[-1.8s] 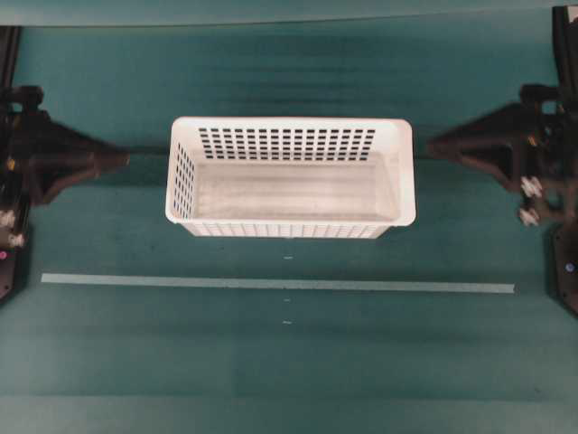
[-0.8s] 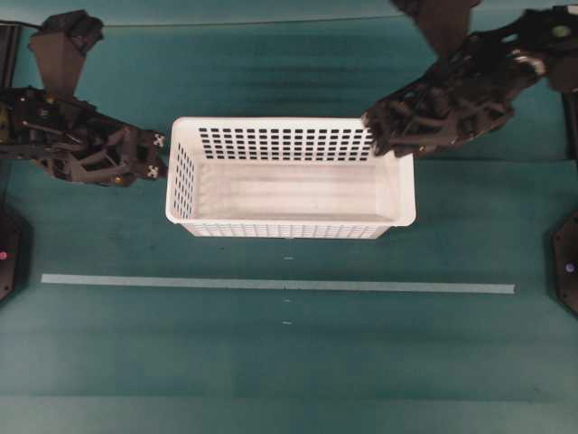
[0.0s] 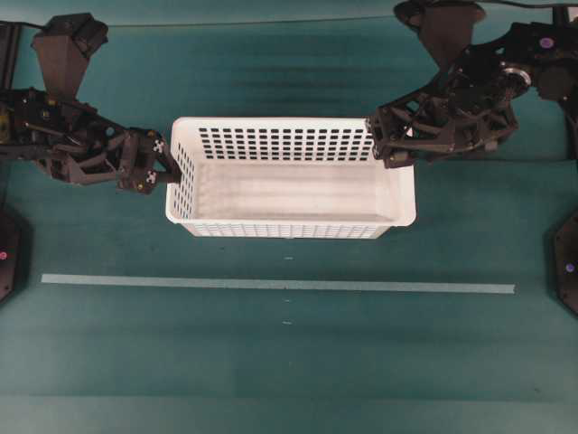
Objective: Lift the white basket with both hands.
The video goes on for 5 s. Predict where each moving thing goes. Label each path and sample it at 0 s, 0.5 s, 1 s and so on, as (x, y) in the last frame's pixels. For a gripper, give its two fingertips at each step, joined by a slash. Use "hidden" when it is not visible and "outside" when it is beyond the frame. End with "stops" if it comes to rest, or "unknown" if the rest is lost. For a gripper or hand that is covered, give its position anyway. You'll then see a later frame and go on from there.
white plastic basket: (290, 176) (290, 176) (290, 176) (290, 176) (292, 176) (291, 174) (290, 170) (289, 195) (288, 226) (288, 247) (290, 258)
robot's left gripper: (148, 166)/(195, 172) (154, 173)/(205, 179) (170, 182)/(221, 187) (175, 185)/(225, 191) (203, 184)/(208, 184) (204, 184)/(207, 184) (200, 175)/(203, 175) (196, 205)/(199, 205) (196, 241)/(199, 242) (196, 262)/(199, 262) (196, 277)/(200, 277)
robot's right gripper: (372, 161)/(430, 153) (368, 156)/(428, 162) (364, 183)/(421, 187) (361, 180)/(417, 186) (382, 183)/(394, 185) (380, 181)/(392, 183) (380, 176)/(393, 178) (379, 200)/(392, 201) (377, 233)/(390, 233) (380, 256)/(393, 257) (382, 266)/(395, 267)

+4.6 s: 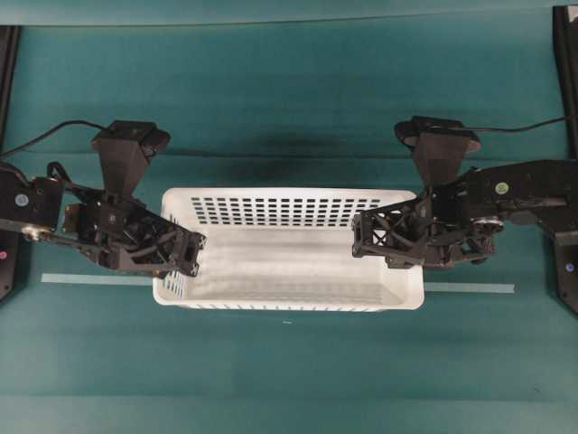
white plastic basket: (288, 250) (290, 260) (289, 264) stops
robot's left gripper: (196, 263)/(199, 263) (197, 277)/(200, 278) (196, 278)/(199, 279) (195, 281)/(198, 282) (192, 281)/(197, 282) (168, 278)/(217, 290) (163, 270)/(208, 284) (135, 252)/(168, 262) (127, 226)/(132, 257) (105, 182)/(79, 254) (58, 165)/(23, 243)
robot's right gripper: (381, 258)/(394, 259) (382, 268)/(396, 268) (382, 274)/(396, 274) (382, 276)/(395, 276) (382, 276)/(395, 276) (354, 276)/(411, 276) (362, 253)/(422, 254) (351, 205)/(396, 208) (344, 208)/(370, 182) (383, 225)/(382, 155) (484, 209)/(468, 133)

